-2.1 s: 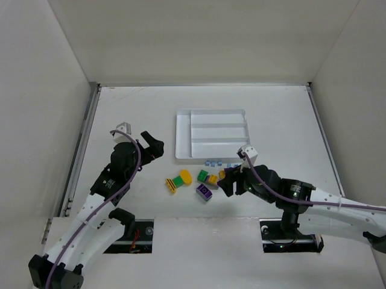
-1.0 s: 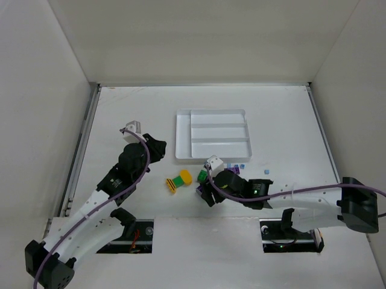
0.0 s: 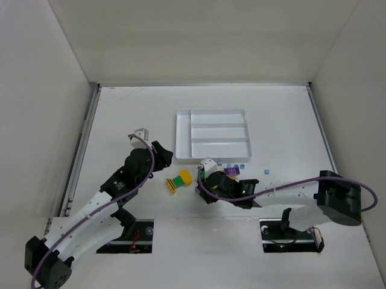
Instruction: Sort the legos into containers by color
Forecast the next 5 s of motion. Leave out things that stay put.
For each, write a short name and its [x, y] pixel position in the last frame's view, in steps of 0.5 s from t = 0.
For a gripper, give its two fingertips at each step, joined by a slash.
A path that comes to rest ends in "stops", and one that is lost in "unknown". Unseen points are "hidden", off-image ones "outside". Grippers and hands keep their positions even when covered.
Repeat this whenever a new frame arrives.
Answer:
purple rounded lego brick: [203, 191] [206, 151] [205, 127] [202, 127] [201, 126] [202, 127] [201, 127] [191, 125] [184, 122] [185, 128] hidden
green flat lego plate: hidden hidden [199, 129] [195, 127] [194, 126] [191, 127] [185, 128] [173, 135] [168, 145] [169, 146] [192, 132]
robot's left gripper: [163, 155]/[171, 153] [173, 140]/[182, 138] [187, 130]/[192, 126] [191, 126]/[194, 122] [192, 128]/[195, 124] [193, 127]/[194, 124] [183, 127]/[185, 125] [170, 135]/[174, 133] [164, 145]/[168, 143] [164, 148]/[169, 145] [188, 135]/[193, 133]
robot's right gripper: [201, 193]/[206, 189] [210, 147]/[215, 146] [207, 126]/[208, 129] [204, 125]/[203, 129] [203, 125]/[202, 128] [203, 125]/[201, 128] [206, 126]/[205, 130] [190, 123]/[193, 126] [183, 122]/[188, 124] [183, 122]/[192, 124] [226, 129]/[229, 130]

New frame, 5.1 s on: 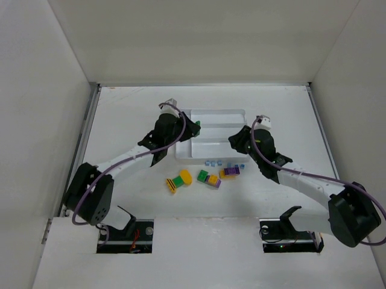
green flat lego plate: [197, 128] [205, 117] [205, 116] [206, 117] stops
small yellow lego brick: [213, 179] [213, 179] [213, 179] [213, 179] [213, 179] hidden hidden hidden hidden [213, 149] [208, 135]
green sloped lego brick: [203, 176] [203, 176] [203, 176] [203, 176] [203, 176] [203, 176] [203, 176] [202, 175] [202, 166] [204, 139] [200, 123]
lilac lego brick with orange pattern: [213, 181] [213, 181] [213, 181] [213, 181] [213, 181] hidden hidden hidden hidden [210, 151] [204, 136]
green flat lego plate: hidden hidden hidden hidden hidden hidden hidden hidden hidden [203, 146] [197, 130]
robot's left gripper: [193, 129]/[199, 127] [203, 118]/[208, 115] [203, 116]/[208, 114] [200, 118]/[208, 114] [198, 117]/[203, 115] [186, 146]/[192, 144] [180, 145]/[187, 143] [180, 146]/[187, 144] [180, 146]/[187, 144] [178, 136]/[186, 133] [184, 133]/[191, 131]
robot's right gripper: [230, 137]/[234, 138] [235, 134]/[241, 137] [234, 135]/[241, 138] [233, 134]/[242, 138] [225, 142]/[230, 142] [209, 181]/[222, 175] [206, 184]/[217, 175] [209, 181]/[217, 174] [208, 180]/[214, 175] [212, 147]/[218, 146] [205, 129]/[207, 132]

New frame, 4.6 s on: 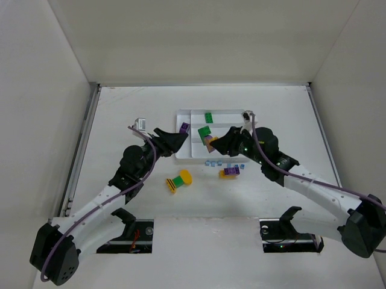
small yellow lego brick: [213, 141] [206, 133] [201, 129] [198, 132] [197, 132] [198, 133] [207, 128] [215, 122] hidden [220, 133] hidden
green sloped lego brick: [204, 131] [198, 121] [193, 116] [190, 120] [188, 119] [184, 119] [182, 122] [181, 125] [185, 128] stops
lilac lego brick with orange pattern: [210, 144] [202, 134] [195, 130] [192, 133] [191, 133] [187, 133] [184, 135] [183, 139] [186, 142] [184, 144] [184, 145]
green flat lego plate: [203, 138] [196, 127] [190, 122] [186, 125] [185, 125] [181, 125] [178, 128] [177, 131] [181, 135] stops
robot's left gripper: [178, 136]/[186, 133] [184, 132]/[191, 130] [187, 132]/[194, 129] [188, 129]/[194, 127] [188, 128]/[192, 127] [186, 130]/[189, 129] [176, 127]/[180, 126] [179, 134]/[182, 133] [183, 138]/[187, 137] stops
robot's right gripper: [211, 142]/[216, 142] [204, 128]/[205, 132] [200, 128]/[199, 133] [196, 131]/[196, 135] [196, 130]/[195, 134] [196, 132]/[195, 137] [204, 132]/[204, 136] [214, 121]/[219, 124] [218, 129]/[224, 130] [218, 127]/[228, 129] [196, 123]/[200, 125]

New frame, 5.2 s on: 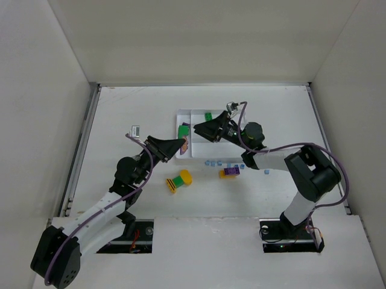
green sloped lego brick: [184, 131] [186, 133] [188, 132] [188, 132] [188, 132] [186, 130] [190, 133] [193, 135] [196, 137] [199, 140] [208, 127]
lilac lego brick with orange pattern: [184, 145] [186, 147] [188, 147] [189, 147] [191, 146] [186, 145] [190, 148] [192, 150] [193, 150] [192, 149] [187, 144]
green flat lego plate: [180, 137] [182, 138] [184, 138] [185, 138] [185, 138] [180, 137] [184, 139] [187, 141] [188, 141] [186, 140] [182, 135]
robot's left gripper: [182, 140]/[184, 139] [185, 142]/[186, 140] [187, 142]/[188, 140] [188, 142]/[189, 140] [189, 142]/[190, 141] [184, 140]/[185, 139] [187, 143]/[189, 142] [190, 145]/[191, 144] [192, 146]/[193, 145] [190, 144]/[191, 143] [184, 138]/[185, 137]
robot's right gripper: [195, 126]/[195, 130] [190, 132]/[189, 136] [189, 134]/[189, 135] [189, 132]/[188, 134] [189, 132]/[188, 133] [199, 126]/[198, 126] [194, 128]/[193, 127] [192, 130]/[191, 129] [189, 133]/[188, 133] [193, 135]/[193, 136] [207, 117]/[207, 119]

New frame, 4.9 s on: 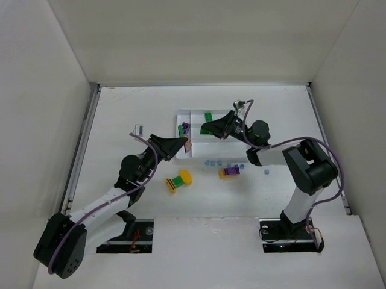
green sloped lego brick: [206, 131] [218, 108] [220, 113] [220, 120] stops
lilac lego brick with orange pattern: [188, 143] [187, 146] [187, 147] [187, 148] [186, 143] [189, 143] [192, 144] [193, 146] [194, 148] [196, 147] [199, 142]
green flat lego plate: [182, 135] [182, 137] [181, 139] [182, 140] [180, 134] [183, 134] [187, 136] [188, 137] [189, 140] [188, 140] [179, 141]
robot's left gripper: [185, 139]/[186, 137] [185, 141]/[186, 140] [183, 143]/[185, 141] [184, 143]/[187, 142] [184, 138]/[185, 136] [187, 139]/[188, 137] [191, 140]/[191, 138] [191, 141]/[192, 138] [187, 139]/[189, 136] [189, 134]/[191, 133] [174, 136]/[176, 134]
robot's right gripper: [203, 125]/[203, 127] [215, 101]/[220, 104] [218, 111]/[226, 112] [221, 116]/[234, 119] [199, 144]/[206, 146] [194, 147]/[194, 147] [191, 147]/[191, 147] [190, 146]/[190, 147] [191, 149]/[192, 149] [192, 149]/[193, 150] [200, 143]/[201, 143]

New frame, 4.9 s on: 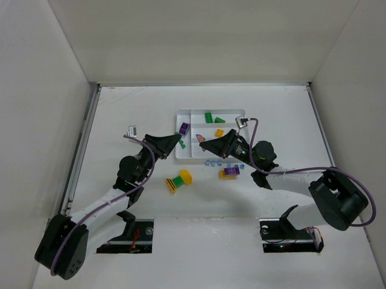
lilac lego brick with orange pattern: [201, 142] [189, 139] [182, 141] [182, 150] [182, 150] [182, 150] [182, 150] [182, 150] [182, 150] [182, 150] hidden
green flat lego plate: [180, 140] [174, 144] [171, 145] [172, 143] [195, 124] [204, 116] [204, 117] [201, 118] stops
robot's left gripper: [178, 136]/[180, 134] [167, 141]/[170, 139] [165, 141]/[168, 140] [169, 140]/[173, 138] [195, 120]/[200, 116] [199, 114]/[202, 109] [199, 116]/[203, 110] [196, 121]/[202, 113] [182, 119]/[187, 115] [181, 144]/[184, 144] [182, 154]/[195, 154]
robot's right gripper: [200, 143]/[200, 144] [182, 140]/[186, 141] [181, 143]/[188, 144] [188, 140]/[198, 141] [231, 136]/[241, 139] [232, 137]/[241, 140] [231, 138]/[240, 141] [230, 140]/[236, 142] [211, 157]/[215, 156] [225, 164]/[243, 164] [222, 171]/[241, 170]

